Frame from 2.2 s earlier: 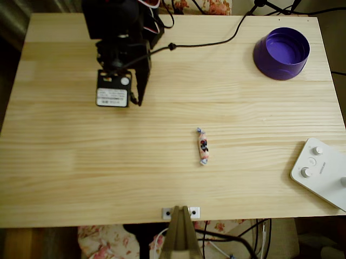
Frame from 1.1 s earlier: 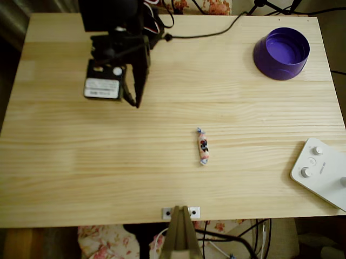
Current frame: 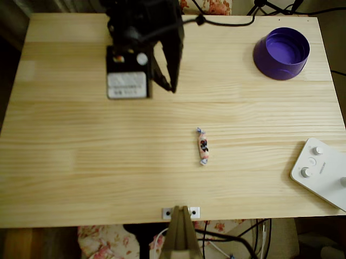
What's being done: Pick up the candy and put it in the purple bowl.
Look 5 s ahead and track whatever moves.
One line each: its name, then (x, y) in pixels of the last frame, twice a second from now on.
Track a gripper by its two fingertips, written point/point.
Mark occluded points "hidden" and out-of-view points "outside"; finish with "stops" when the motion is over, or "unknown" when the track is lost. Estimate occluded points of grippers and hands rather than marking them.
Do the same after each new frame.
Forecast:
pink wrapped candy: (203, 146) (203, 146) (203, 146) hidden (203, 146) (203, 146) (210, 148) hidden hidden hidden (209, 163)
gripper: (171, 93)/(171, 93) (196, 116)/(195, 116) (202, 131)/(201, 131) (208, 139)/(187, 141) (217, 140)/(190, 142) (215, 144)/(186, 144) (214, 146)/(210, 145) (209, 143)/(208, 142) (210, 137)/(195, 139) (219, 155)/(191, 164) (225, 156)/(198, 167)

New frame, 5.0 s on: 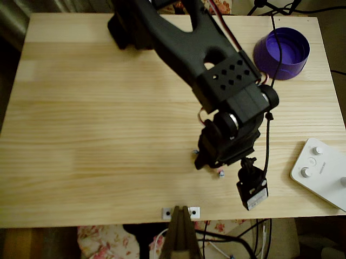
pink wrapped candy: (209, 163) (209, 162) (216, 149) (214, 129) (217, 85) (248, 35) (296, 17) (308, 22) (292, 45) (283, 58) (283, 58)
gripper: (225, 156)/(198, 167) (222, 158)/(203, 165) (220, 151)/(215, 153) (217, 136)/(211, 138) (214, 88)/(208, 89) (250, 28)/(245, 33) (304, 22)/(300, 28) (324, 12)/(321, 18) (300, 28)/(293, 42) (308, 33)/(308, 34) (229, 93)/(229, 93)

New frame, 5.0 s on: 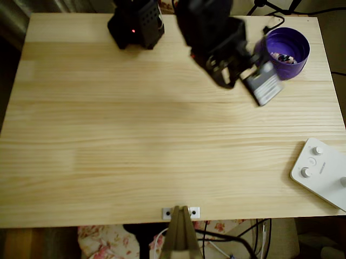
gripper: (232, 91)/(231, 91) (180, 113)/(180, 114) (137, 112)/(137, 112) (125, 115)/(125, 115) (127, 109)/(127, 109) (124, 109)/(124, 109) (119, 109)/(118, 109) stops

